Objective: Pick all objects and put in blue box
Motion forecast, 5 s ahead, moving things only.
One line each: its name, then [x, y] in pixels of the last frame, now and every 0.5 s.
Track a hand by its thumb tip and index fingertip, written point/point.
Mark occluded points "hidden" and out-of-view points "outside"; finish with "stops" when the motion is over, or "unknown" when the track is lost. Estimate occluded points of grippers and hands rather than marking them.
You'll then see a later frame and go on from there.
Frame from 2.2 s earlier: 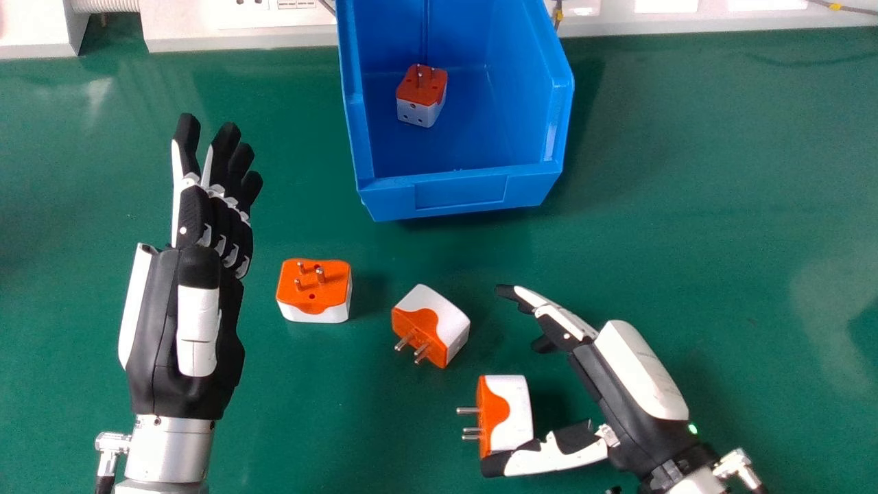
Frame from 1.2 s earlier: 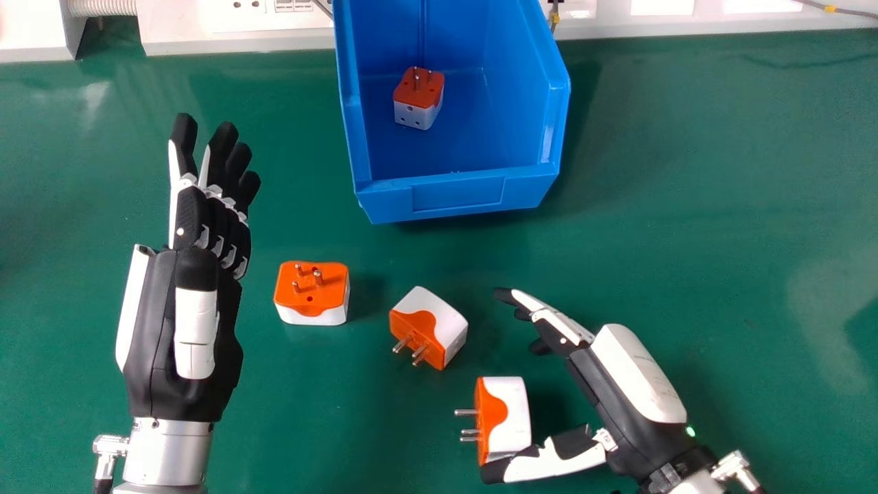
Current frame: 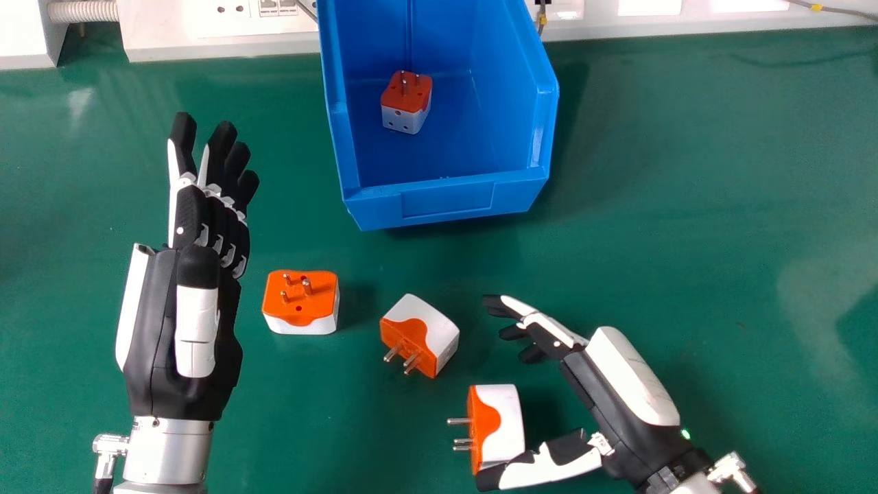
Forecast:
orange and white plug adapter: [494, 429] [494, 429] [494, 429] [494, 429] [494, 429] [498, 442] [504, 462] [519, 463] [551, 431] [548, 411] [542, 406]
right robot hand: [480, 480]/[487, 302] [478, 486]/[477, 310] [476, 492]/[468, 318] [479, 493]/[458, 328] [487, 493]/[449, 339] [488, 493]/[448, 380] [490, 493]/[452, 419] [496, 491]/[467, 420] [494, 479]/[497, 381] [505, 461]/[510, 367] [511, 461]/[512, 356]

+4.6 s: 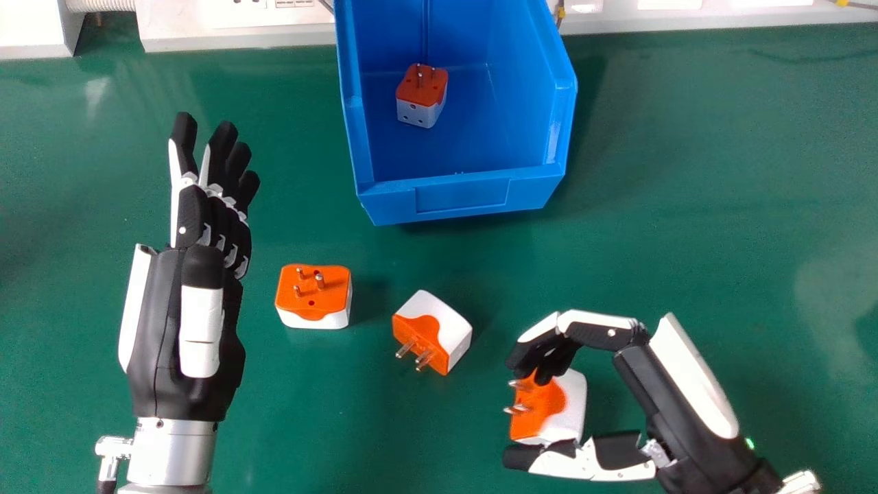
orange and white plug adapter: [547, 408] [540, 406] [534, 404] stops
right robot hand: [508, 457]/[513, 364] [512, 462]/[512, 355] [516, 468]/[510, 346] [522, 479]/[510, 333] [537, 484]/[523, 312] [556, 464]/[551, 285] [571, 440]/[578, 250] [586, 416]/[605, 214] [562, 462]/[557, 263] [556, 479]/[552, 270] [547, 490]/[543, 279]

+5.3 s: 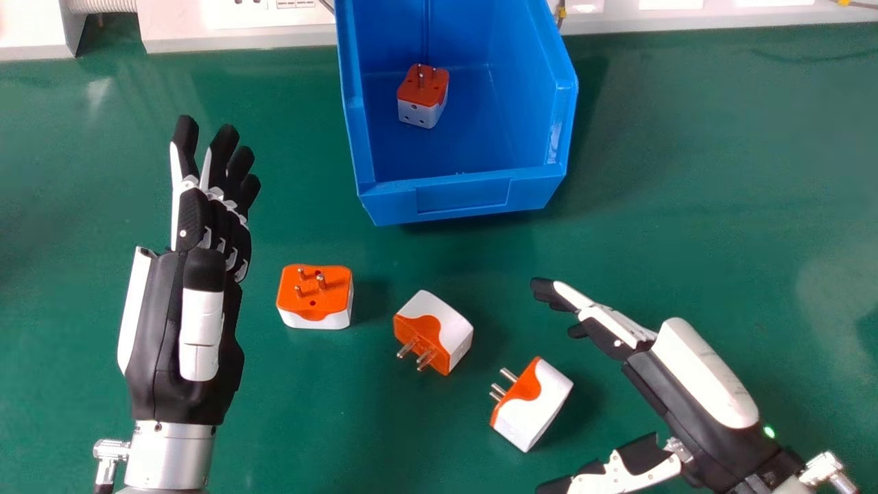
right robot hand: [539, 491]/[535, 285] [542, 490]/[538, 287] [532, 491]/[525, 299] [531, 480]/[524, 304] [530, 469]/[523, 309] [530, 453]/[528, 338] [533, 438]/[535, 357] [539, 420]/[548, 344] [570, 381]/[591, 289] [627, 338]/[638, 217] [685, 324]/[655, 180]

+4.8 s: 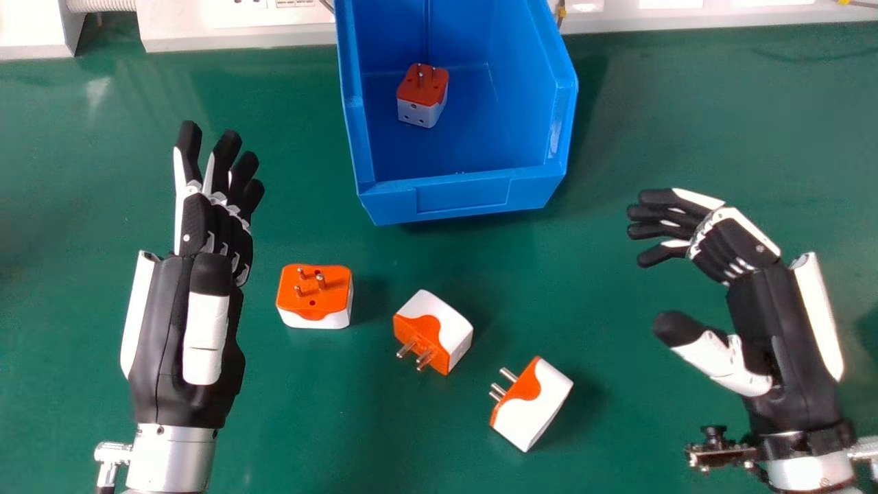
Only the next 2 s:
left robot hand: [211, 261]/[189, 126] [217, 261]/[195, 126] [218, 267]/[199, 132] [220, 273]/[203, 138] [221, 277]/[206, 141]
right robot hand: [660, 325]/[643, 196] [723, 322]/[674, 155] [729, 322]/[682, 147] [735, 321]/[690, 139] [738, 321]/[696, 134]

